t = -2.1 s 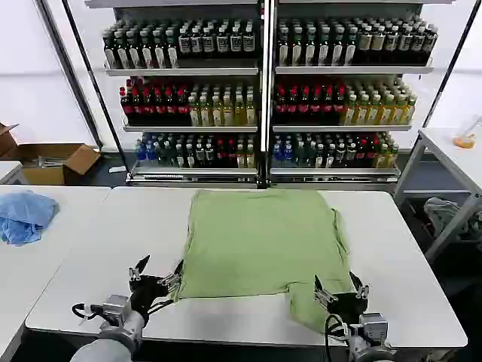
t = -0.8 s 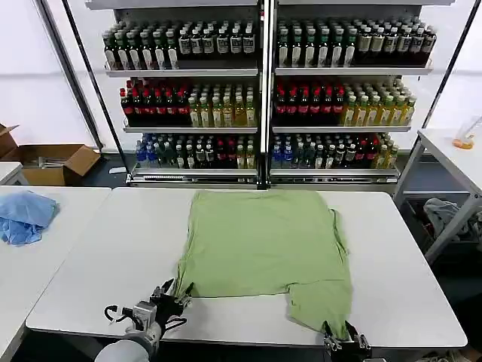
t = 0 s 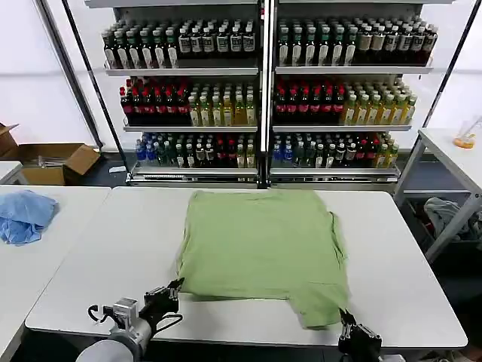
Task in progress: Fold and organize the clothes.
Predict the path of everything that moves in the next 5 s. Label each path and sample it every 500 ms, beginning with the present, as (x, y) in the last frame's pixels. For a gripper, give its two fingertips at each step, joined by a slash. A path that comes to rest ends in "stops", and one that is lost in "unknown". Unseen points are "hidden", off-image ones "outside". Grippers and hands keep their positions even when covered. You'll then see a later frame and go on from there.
green shirt: (264, 250) (261, 239) (260, 229) (259, 227) (259, 226) (259, 225) (259, 225) (258, 227) (255, 233) (255, 250) (255, 266)
robot's left gripper: (182, 278)/(183, 278) (181, 262)/(181, 262) (179, 247)/(180, 247) (184, 237)/(185, 238) (175, 233)/(197, 236) (170, 240)/(193, 243) (181, 247)/(184, 248) (182, 252)/(185, 253) (183, 262)/(185, 262) (178, 285)/(182, 285) (156, 286)/(182, 292)
robot's right gripper: (343, 296)/(343, 296) (343, 266)/(343, 266) (330, 240)/(330, 240) (320, 229)/(320, 229) (301, 234)/(325, 228) (310, 245)/(334, 241) (325, 255)/(325, 255) (323, 257)/(323, 257) (326, 264)/(326, 264) (332, 285)/(332, 285) (322, 302)/(351, 296)

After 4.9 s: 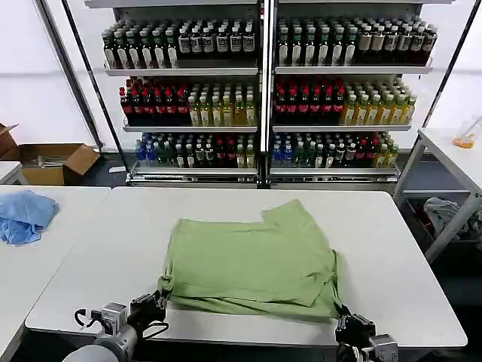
green shirt: (255, 265) (255, 267) (255, 269) (255, 269) (255, 269) (255, 269) (255, 269) (253, 268) (253, 270) (253, 273) (253, 279)
robot's left gripper: (157, 287)/(183, 292) (149, 275)/(175, 281) (152, 249)/(177, 253) (161, 226)/(184, 229) (167, 216)/(189, 220) (179, 220)/(188, 221) (184, 226)/(187, 227) (186, 227)/(188, 228) (185, 221)/(188, 222) (182, 228)/(184, 228) (180, 249)/(182, 249)
robot's right gripper: (321, 305)/(350, 299) (327, 278)/(356, 271) (307, 240)/(332, 236) (287, 213)/(310, 210) (289, 203)/(310, 201) (299, 210)/(304, 210) (299, 213)/(299, 213) (298, 209)/(298, 209) (301, 205)/(301, 205) (317, 218)/(317, 218) (323, 245)/(323, 245)

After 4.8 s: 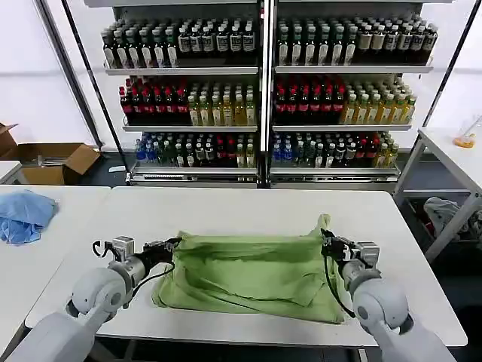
green shirt: (253, 275) (252, 284) (252, 284) (252, 284) (252, 284) (252, 284) (208, 276) (160, 264) (173, 267) (187, 271) (190, 271)
robot's left gripper: (180, 239)/(181, 240) (178, 260)/(190, 264) (173, 265)/(196, 272) (162, 258)/(187, 261) (179, 272)/(180, 272) (178, 276)/(178, 276) (134, 252)/(135, 251) (95, 215)/(96, 215) (167, 223)/(168, 223) (195, 244)/(214, 237) (205, 243)/(226, 240)
robot's right gripper: (322, 233)/(322, 233) (315, 260)/(331, 259) (313, 263)/(340, 261) (316, 264)/(343, 262) (319, 263)/(346, 262) (321, 260)/(349, 259) (324, 256)/(351, 255) stops

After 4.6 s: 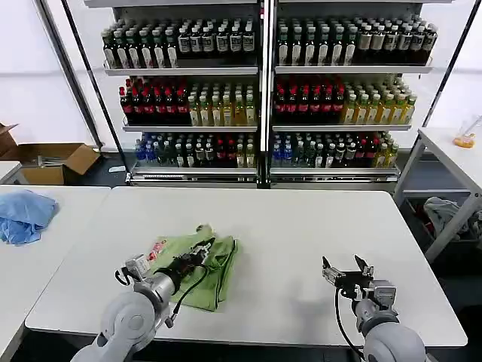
green shirt: (190, 271) (190, 271) (190, 271) (190, 271) (191, 271) (191, 271) (185, 267) (140, 254) (94, 240) (131, 246) (176, 239)
robot's left gripper: (200, 244)/(220, 238) (196, 241)/(217, 239) (146, 248)/(169, 245) (140, 256)/(163, 254) (153, 260)/(172, 256) (167, 258)/(168, 258) (168, 255)/(168, 255) (123, 232)/(123, 232) (87, 206)/(88, 205) (167, 246)/(168, 246) (207, 229)/(229, 238)

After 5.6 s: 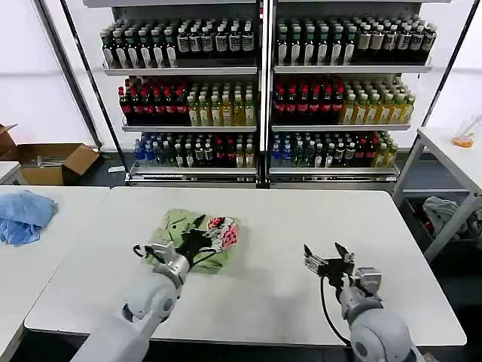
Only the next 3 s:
green shirt: (193, 241) (193, 241) (193, 241) (196, 240) (212, 237) (239, 233) (250, 232)
robot's left gripper: (209, 217)/(231, 221) (141, 213)/(166, 211) (115, 224)/(141, 219) (108, 228)/(134, 223) (109, 227)/(134, 221) (117, 224)/(142, 220) (123, 223)/(150, 221)
robot's right gripper: (305, 244)/(331, 242) (251, 233)/(274, 232) (220, 239)/(242, 240) (225, 242)/(225, 242) (244, 233)/(244, 233) (268, 225)/(288, 224) (292, 214)/(316, 210)

